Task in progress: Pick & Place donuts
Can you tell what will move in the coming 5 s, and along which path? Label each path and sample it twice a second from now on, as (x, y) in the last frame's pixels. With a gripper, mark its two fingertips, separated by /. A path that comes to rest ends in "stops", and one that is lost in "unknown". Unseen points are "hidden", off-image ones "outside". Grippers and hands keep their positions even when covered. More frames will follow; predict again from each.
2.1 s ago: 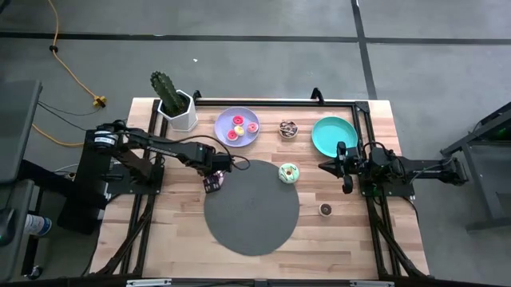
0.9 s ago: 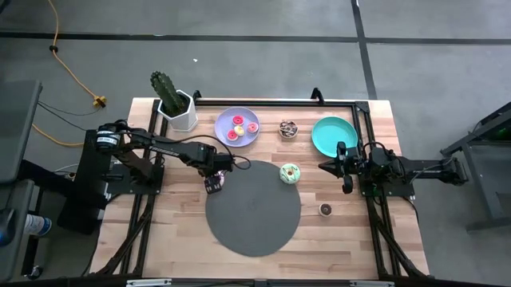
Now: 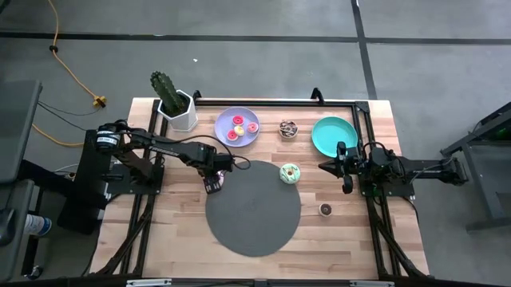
pink donut with chocolate drizzle: (215, 179) (214, 179) (214, 179) (214, 179) (214, 179) (230, 173) (245, 166) (263, 158) (288, 144) (305, 133) (294, 138)
robot's left gripper: (211, 170)/(213, 178) (213, 169)/(214, 177) (210, 166)/(212, 174) (211, 170)/(213, 178) (212, 173)/(213, 178) (215, 171)/(215, 175) (232, 166)/(232, 170) (262, 150)/(263, 154) (291, 137)/(293, 139) (305, 133)/(308, 133) (307, 135)/(310, 136)

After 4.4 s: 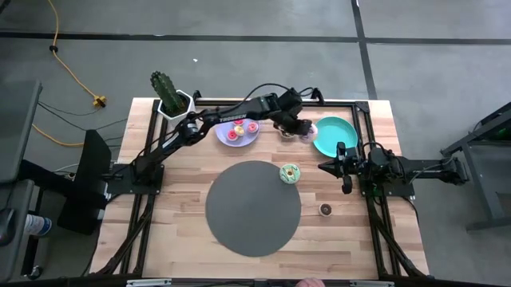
pink donut with chocolate drizzle: (307, 132) (296, 137) (285, 142) (280, 150) (281, 158) (287, 162) (298, 150) (302, 137) stops
robot's left gripper: (304, 133)/(306, 134) (307, 133)/(310, 133) (288, 142)/(290, 145) (275, 142)/(277, 146) (278, 151)/(279, 154) (282, 158)/(283, 162) (297, 150)/(300, 153) (294, 132)/(297, 133) stops
robot's right gripper: (318, 167)/(318, 167) (318, 167)/(318, 167) (318, 167)/(318, 167) (318, 167)/(318, 167) (318, 167)/(318, 167) (319, 158)/(319, 158) (328, 147)/(328, 147) (321, 149)/(321, 149) (322, 146)/(322, 145) (314, 142)/(315, 142) (299, 140)/(302, 138)

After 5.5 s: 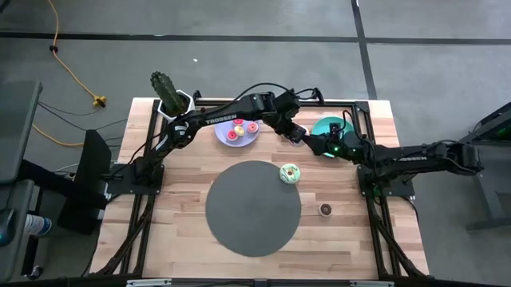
pink donut with chocolate drizzle: (299, 136) (299, 136) (299, 136) (299, 136) (299, 136) (299, 136) (300, 135) (308, 130) (319, 126) (326, 130) (329, 133)
robot's left gripper: (293, 133)/(296, 134) (293, 132)/(297, 134) (294, 132)/(297, 134) (294, 132)/(298, 135) (293, 131)/(300, 137) (291, 133)/(297, 139) (285, 124)/(291, 131) (272, 129)/(278, 137) stops
robot's right gripper: (299, 135)/(302, 135) (300, 135)/(302, 134) (300, 135)/(302, 135) (300, 135)/(302, 135) (300, 135)/(302, 135) (300, 136)/(302, 136) (300, 136)/(302, 135) (307, 128)/(310, 129) (317, 124)/(320, 126) (325, 128)/(329, 130) (326, 129)/(332, 132)

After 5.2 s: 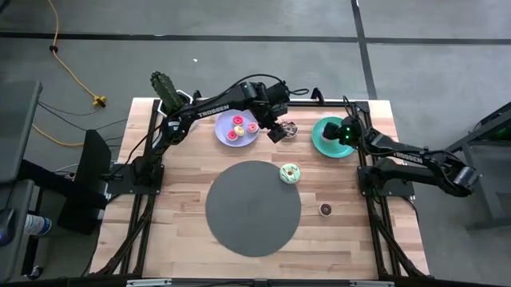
robot's left gripper: (273, 128)/(279, 136) (269, 117)/(275, 125) (249, 109)/(256, 118) (224, 132)/(230, 139) (211, 143)/(214, 149) (214, 150)/(214, 156) (212, 154)/(212, 163) (200, 158)/(197, 169) (201, 162)/(197, 173) stops
robot's right gripper: (326, 130)/(334, 133) (326, 130)/(337, 134) (331, 132)/(343, 134) (331, 117)/(343, 118) (318, 109)/(326, 106) (333, 70)/(340, 60) (346, 76)/(353, 61) (308, 115)/(312, 99) (313, 164)/(314, 148) (330, 205)/(332, 189) (335, 224)/(341, 210)

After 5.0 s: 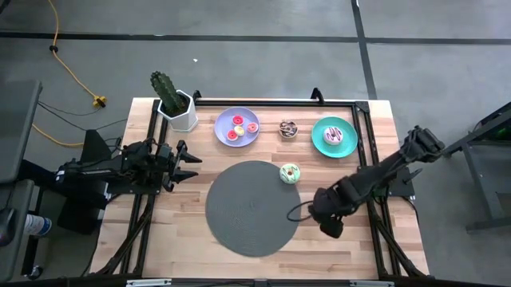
robot's right gripper: (335, 224)/(341, 210) (331, 219)/(346, 213) (325, 215)/(340, 212) (320, 214)/(334, 210) (323, 216)/(337, 211) (322, 206)/(336, 202) (321, 208)/(334, 203) (320, 209)/(334, 205) (320, 209)/(334, 204) (320, 209)/(334, 205) (319, 213)/(333, 209)

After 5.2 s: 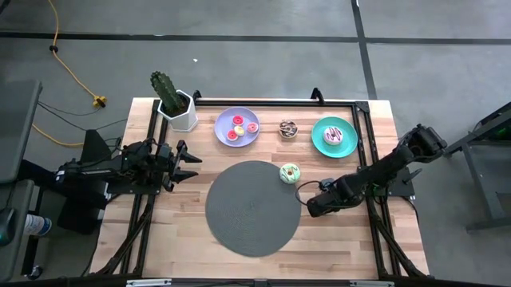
small chocolate donut: (325, 210) (325, 210) (325, 210) (325, 210) hidden hidden hidden (274, 150) (263, 114) (246, 107) (240, 116)
robot's right gripper: (320, 213)/(333, 210) (319, 213)/(332, 209) (322, 212)/(331, 209) (322, 211)/(332, 208) (320, 209)/(330, 206) (304, 206)/(312, 203) (278, 190)/(282, 188) (266, 156)/(270, 152) (261, 113)/(267, 109) (239, 107)/(245, 103) (243, 121)/(248, 116)

